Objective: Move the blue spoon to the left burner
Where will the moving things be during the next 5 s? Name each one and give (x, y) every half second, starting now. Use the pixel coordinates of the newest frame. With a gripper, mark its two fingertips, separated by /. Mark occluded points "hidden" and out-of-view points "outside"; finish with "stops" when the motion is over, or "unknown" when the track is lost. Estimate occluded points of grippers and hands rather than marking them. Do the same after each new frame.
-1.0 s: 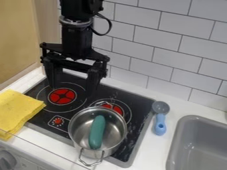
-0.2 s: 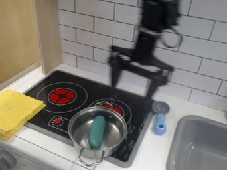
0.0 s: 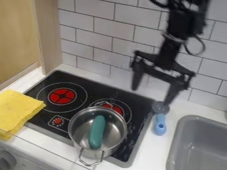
blue spoon with gray bowl: (161, 118) (161, 118) (161, 118) (168, 118) (166, 116) (137, 86) (99, 87) (67, 88) (62, 85) stops
black robot gripper: (134, 90)/(165, 106) (144, 110)/(175, 125) (146, 116)/(175, 130) (159, 122)/(174, 128) (158, 119)/(173, 125) (130, 89)/(144, 93) (91, 91)/(105, 94) (59, 92)/(73, 94) (55, 88)/(70, 90) (49, 85)/(75, 88) (59, 72)/(88, 77)

